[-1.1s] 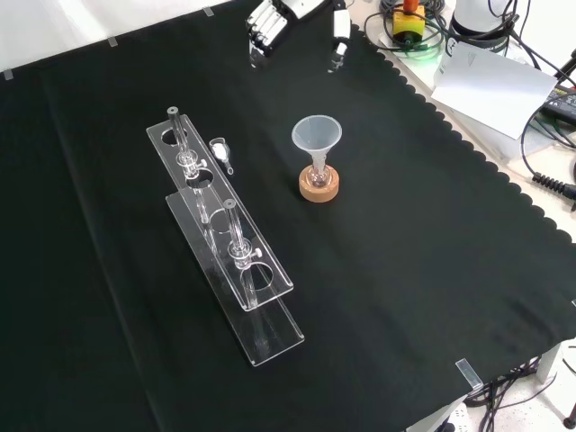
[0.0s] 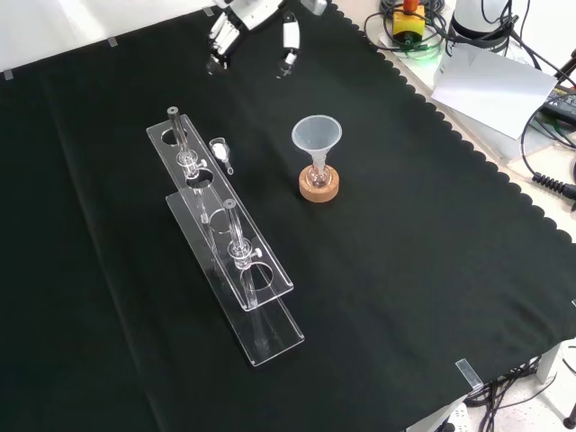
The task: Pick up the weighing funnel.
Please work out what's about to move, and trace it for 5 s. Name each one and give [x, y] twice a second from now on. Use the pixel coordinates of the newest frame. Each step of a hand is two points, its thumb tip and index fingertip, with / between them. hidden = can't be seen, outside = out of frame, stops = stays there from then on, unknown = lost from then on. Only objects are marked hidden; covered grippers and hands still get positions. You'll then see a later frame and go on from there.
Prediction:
white five-fingered robot hand: [279, 77]/[212, 73] [257, 94]/[193, 92] [243, 112]/[186, 112] [240, 126]/[191, 126] [239, 136]/[192, 137] [237, 143]/[194, 143] [236, 148]/[196, 147] [234, 151]/[198, 150] [231, 151]/[200, 151] stops

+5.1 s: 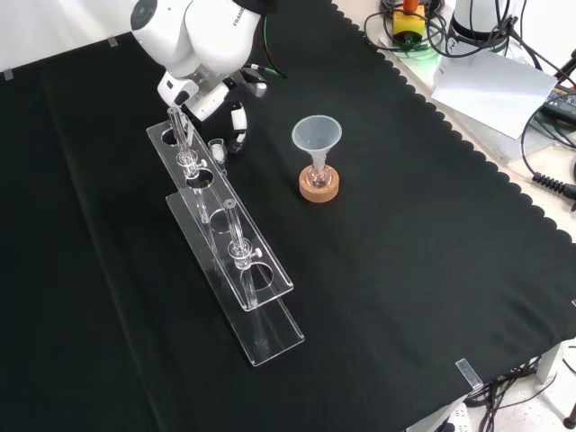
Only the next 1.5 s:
glass weighing funnel with white powder: [219, 155] [218, 155] [216, 143] [215, 119]
white five-fingered robot hand: [227, 151]/[203, 151] [226, 152]/[206, 153] [225, 141]/[205, 141] [226, 117]/[203, 115]

